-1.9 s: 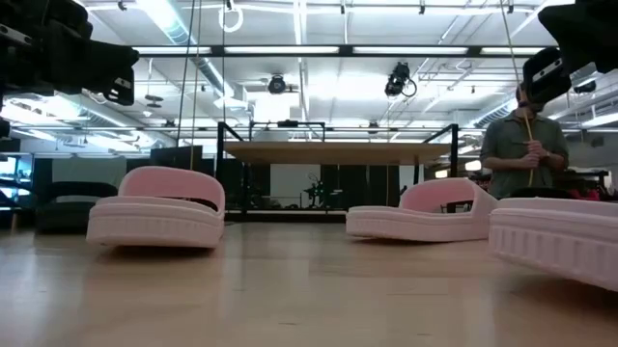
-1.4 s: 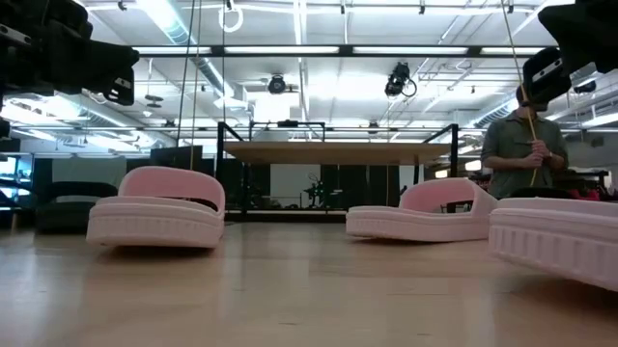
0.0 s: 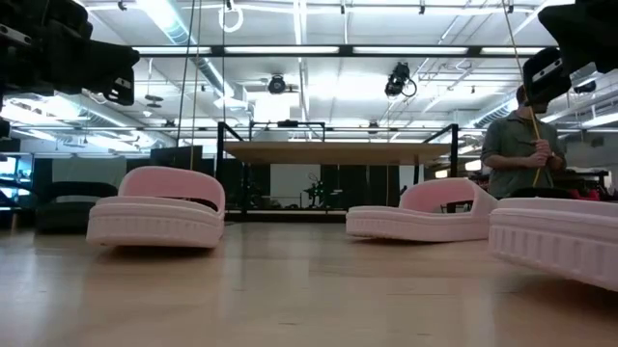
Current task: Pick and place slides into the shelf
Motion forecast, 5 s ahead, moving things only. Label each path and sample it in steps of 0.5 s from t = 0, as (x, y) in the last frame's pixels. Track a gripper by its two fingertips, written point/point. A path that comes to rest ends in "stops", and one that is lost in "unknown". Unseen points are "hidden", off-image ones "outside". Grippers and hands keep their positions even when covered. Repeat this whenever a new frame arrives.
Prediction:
robot's left gripper: (137, 57)/(133, 54) (137, 57)/(133, 54) (137, 57)/(133, 54) (137, 53)/(133, 51) (135, 4)/(134, 4) outside (155, 22)/(151, 17) (155, 22)/(151, 17) (156, 27)/(152, 22) stops
robot's right gripper: (546, 11)/(542, 14) (545, 11)/(542, 14) (545, 11)/(542, 13) (545, 11)/(542, 12) outside outside (441, 47)/(439, 47) (516, 143)/(507, 139) (577, 192)/(568, 183) (545, 206)/(542, 199) (538, 211)/(539, 204)

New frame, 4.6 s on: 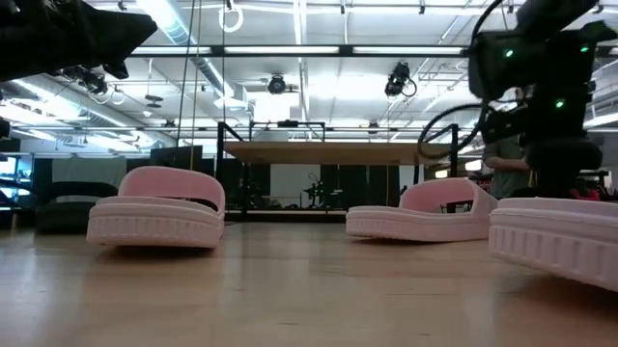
black slide sandal: (541, 212) (541, 212) (541, 212) (541, 212) (541, 212) (536, 208) (510, 114) (446, 25) (422, 71) (406, 95) (409, 131)
robot's left gripper: (156, 26)/(152, 21) (156, 27)/(152, 22) (156, 27)/(152, 22) (158, 35)/(154, 31) (159, 38)/(155, 33) (159, 38)/(155, 33) (159, 39)/(155, 33) (158, 37)/(155, 32) (154, 21)/(151, 17) (156, 27)/(153, 23) (157, 30)/(154, 26)
robot's right gripper: (544, 210)/(542, 202) (537, 211)/(539, 204) (513, 199)/(514, 191) (531, 195)/(534, 186) (541, 199)/(545, 191) (540, 194)/(540, 193) (509, 120)/(509, 120) (434, 33)/(434, 33) (409, 60)/(410, 60) (407, 92)/(407, 92) (408, 123)/(408, 122)

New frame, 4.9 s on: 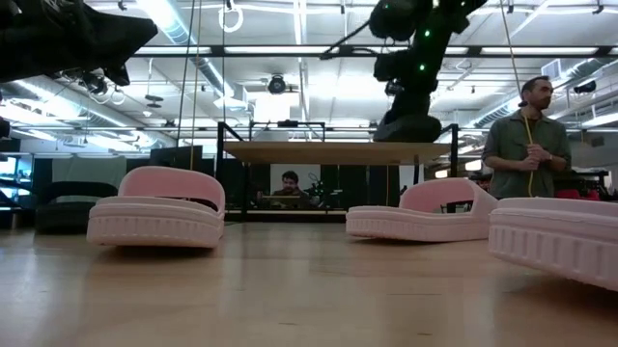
robot's left gripper: (157, 30)/(154, 26) (157, 30)/(154, 26) (157, 30)/(154, 26) (157, 30)/(154, 26) (157, 30)/(154, 26) (157, 30)/(154, 25) (159, 14)/(158, 10) (156, 89)/(154, 88) (130, 138)/(130, 145) (76, 167)/(73, 179) (83, 175)/(83, 191)
robot's right gripper: (408, 119)/(408, 118) (411, 124)/(411, 124) (411, 126)/(412, 123) (408, 127)/(410, 120) (409, 111)/(411, 104) (406, 58)/(411, 57) (388, 28)/(389, 34) (374, 77)/(375, 80) (375, 105)/(375, 105) (408, 138)/(407, 136) (408, 139)/(406, 138)

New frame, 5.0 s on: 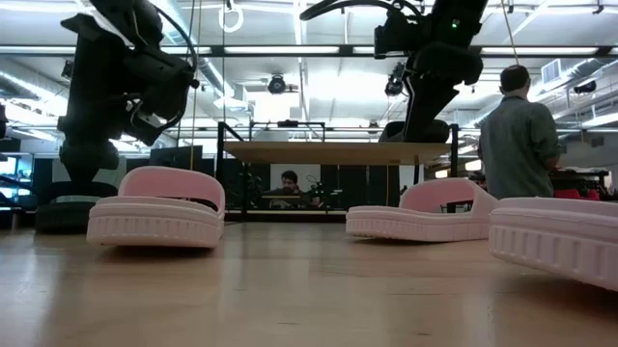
black slide sandal: (77, 208) (82, 206) (121, 114) (188, 39) (299, 54) (334, 110) (345, 121) (345, 128) (346, 131) stops
robot's left gripper: (83, 175)/(83, 191) (91, 178)/(91, 185) (119, 142)/(119, 143) (198, 23)/(198, 23) (305, 29)/(306, 29) (326, 102)/(327, 102) (336, 106)/(337, 106) (337, 114)/(341, 115) (347, 104)/(356, 106) (317, 109)/(320, 110) (306, 143)/(306, 143)
robot's right gripper: (408, 139)/(406, 138) (408, 139)/(406, 137) (428, 140)/(426, 139) (463, 84)/(461, 84) (447, 29)/(453, 30) (448, 34)/(453, 34) stops

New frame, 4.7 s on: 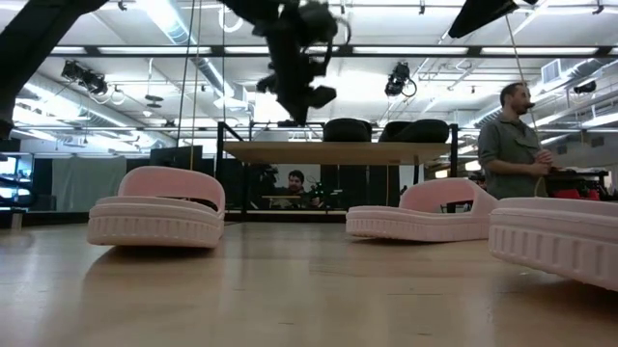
black slide sandal: (347, 132) (353, 132) (360, 131) (366, 131) (366, 131) (366, 131) (366, 131) (366, 131) (366, 131) hidden hidden
robot's left gripper: (302, 126)/(302, 126) (315, 142)/(316, 142) (336, 135)/(336, 135) (333, 136)/(334, 136) (315, 76)/(316, 75) (289, 71)/(289, 71) (388, 90)/(381, 93) (427, 96)/(424, 107) (460, 150)/(462, 166) (438, 178)/(440, 192) (434, 183)/(435, 189)
robot's right gripper: (450, 37)/(455, 37) (450, 37)/(455, 37) (450, 37)/(455, 37) (450, 37)/(455, 37) (457, 55)/(461, 54) stops

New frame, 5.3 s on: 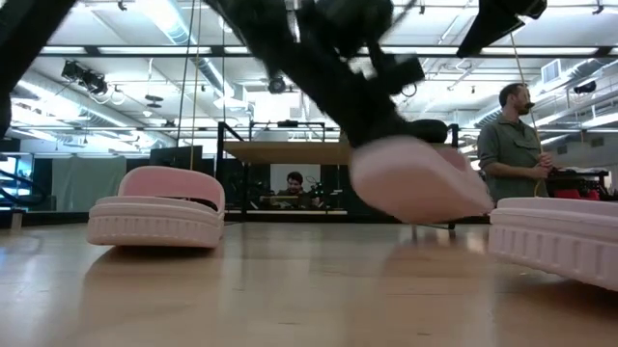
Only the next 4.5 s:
pink slide sandal: (420, 180) (282, 54) (267, 82) (269, 125) (261, 130) stops
robot's left gripper: (419, 165)/(420, 166) (294, 45)/(294, 45) (263, 73)/(263, 74) (266, 115)/(266, 116) (255, 120)/(256, 123) (255, 118)/(257, 123) (253, 118)/(256, 124) (257, 121)/(261, 128) (250, 64)/(255, 71) (250, 26)/(255, 28)
robot's right gripper: (458, 57)/(462, 56) (458, 55)/(462, 55) (457, 55)/(462, 54) (457, 55)/(462, 54) (457, 55)/(462, 54) (457, 55)/(462, 54) (457, 55)/(461, 54) (457, 55)/(461, 54) (463, 61)/(468, 64) (470, 24)/(470, 38)

